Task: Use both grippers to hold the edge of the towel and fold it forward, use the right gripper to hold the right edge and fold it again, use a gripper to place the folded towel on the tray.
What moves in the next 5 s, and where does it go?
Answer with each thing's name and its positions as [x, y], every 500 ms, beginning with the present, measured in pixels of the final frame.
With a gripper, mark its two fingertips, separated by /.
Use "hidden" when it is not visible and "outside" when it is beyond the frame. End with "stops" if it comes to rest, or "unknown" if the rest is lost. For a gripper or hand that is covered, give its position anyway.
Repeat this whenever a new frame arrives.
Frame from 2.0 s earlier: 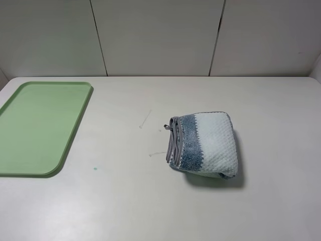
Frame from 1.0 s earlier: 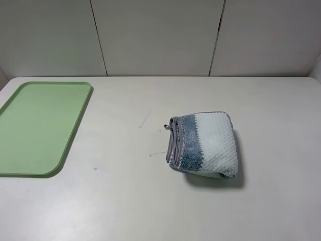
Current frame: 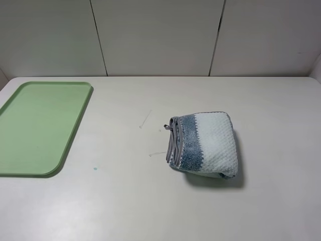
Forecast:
folded blue and white towel: [202, 145] [202, 145] [202, 145] [202, 145] [202, 145] [202, 145] [202, 145] [205, 145] [210, 144] stops
black robot gripper: outside outside [29, 93]/[0, 87] [98, 102]/[62, 93] [156, 114]/[117, 103] [181, 128]/[143, 118] [192, 137]/[156, 130] [200, 144]/[166, 138] [207, 149]/[176, 144] [199, 150]/[188, 148] [197, 150]/[190, 149]

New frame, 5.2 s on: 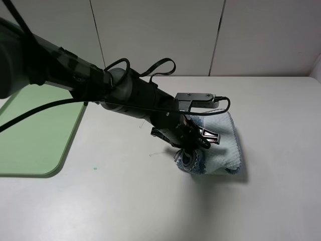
folded blue and white towel: [209, 143] [195, 137] [169, 124] [133, 115] [100, 106] [74, 101] [51, 102] [37, 101] [34, 102] [34, 105] [34, 111]
black robot gripper: [196, 150]/[191, 149] [184, 138]/[179, 137] [162, 120]/[157, 119] [125, 112]/[119, 111] [92, 104]/[86, 103] [65, 100]/[60, 99] [41, 101]/[36, 101] [27, 105]/[22, 105] [24, 106]/[18, 106] [23, 109]/[18, 109] [26, 112]/[15, 112]

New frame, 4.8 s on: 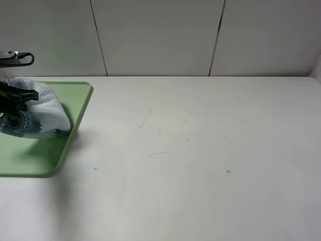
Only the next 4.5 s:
folded blue and white towel: [34, 109] [34, 113] [33, 117] [30, 121] stops
black robot gripper: [23, 112]/[18, 112] [31, 111]/[10, 112] [34, 108]/[5, 108] [27, 101]/[1, 101] [13, 106]/[0, 106] outside outside outside outside outside

